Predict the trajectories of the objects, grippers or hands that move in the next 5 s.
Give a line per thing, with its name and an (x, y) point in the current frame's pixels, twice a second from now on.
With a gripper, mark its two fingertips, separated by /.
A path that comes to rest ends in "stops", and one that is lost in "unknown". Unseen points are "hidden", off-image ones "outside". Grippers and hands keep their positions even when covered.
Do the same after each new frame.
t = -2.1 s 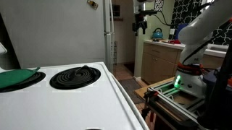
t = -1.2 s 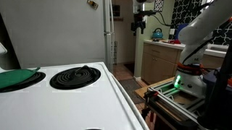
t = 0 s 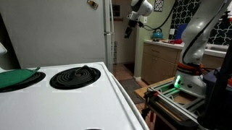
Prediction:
gripper: (127, 38)/(126, 38) (126, 38)/(125, 38) (122, 37)/(123, 37) (119, 37)/(120, 38) (116, 37)/(118, 38) (114, 36)/(116, 38) (113, 38)/(114, 39) (113, 38)/(114, 39) (113, 38)/(114, 39) (119, 38)/(119, 38) (123, 37)/(124, 38)

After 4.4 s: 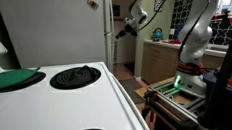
white refrigerator door: (109, 60) (109, 60) (109, 60) (109, 60) (109, 60) (109, 60) (110, 60) (110, 60) (112, 60) (116, 62) (117, 63)
gripper: (116, 38)/(117, 39) (123, 37)/(124, 38) (120, 37)/(122, 38) (115, 38)/(118, 39) (113, 38)/(116, 39) (111, 39)/(113, 40) (111, 40)/(112, 40) (112, 40)/(113, 40) (117, 40)/(119, 40) (124, 38)/(126, 38) (127, 37)/(130, 38)

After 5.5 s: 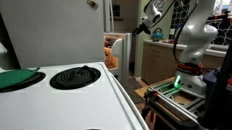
white refrigerator door: (118, 63) (118, 63) (118, 63) (118, 63) (118, 63) (119, 63) (120, 63) (121, 64) (123, 64) stops
ketchup bottle: (110, 63) (110, 63) (110, 63) (110, 63) (110, 63) (111, 63) (113, 63) (116, 63) (119, 62) (121, 62) (121, 61)
gripper: (131, 34)/(133, 36) (131, 27)/(133, 28) (127, 23)/(128, 24) (126, 28)/(126, 29) (125, 31)/(124, 33) (126, 32)/(125, 35) (129, 31)/(128, 34) (134, 29)/(133, 32) (135, 27)/(131, 29) (132, 26)/(128, 27) (131, 27)/(128, 29)

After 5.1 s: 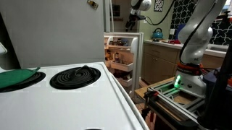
gripper: (131, 30)/(127, 32) (127, 42)/(122, 43) (126, 49)/(119, 50) (125, 50)/(119, 50) (125, 53)/(118, 54) (125, 56)/(118, 57) (125, 58)/(118, 59) (124, 59)/(118, 60) (123, 59)/(117, 60) (122, 60)/(118, 61) (121, 58)/(117, 58)

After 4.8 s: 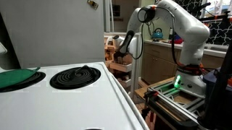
ketchup bottle: (120, 62) (118, 59) (118, 58) (120, 57) (119, 56) (117, 56) (117, 56) (117, 57) (114, 60) (113, 65) (112, 62)
gripper: (122, 59)/(118, 60) (120, 55)/(116, 56) (120, 54)/(116, 54) (122, 52)/(118, 52) (121, 50)/(116, 51) (120, 51)/(116, 52) (120, 51)/(116, 52) (120, 51)/(116, 52) (115, 53)/(111, 54) (114, 58)/(112, 60) (112, 55)/(111, 57)

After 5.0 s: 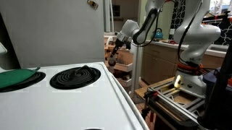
ketchup bottle: (112, 62) (111, 58) (109, 58) (107, 57) (104, 50) (103, 47) (101, 45) (100, 45) (100, 47) (99, 50) (99, 53)
gripper: (112, 55)/(111, 57) (111, 51)/(111, 54) (111, 51)/(110, 54) (107, 50)/(107, 53) (104, 44)/(105, 46) (103, 40)/(105, 41) (99, 38)/(104, 39) (98, 38)/(103, 39) (98, 39)/(104, 41) (97, 43)/(103, 45) (96, 47)/(102, 49)

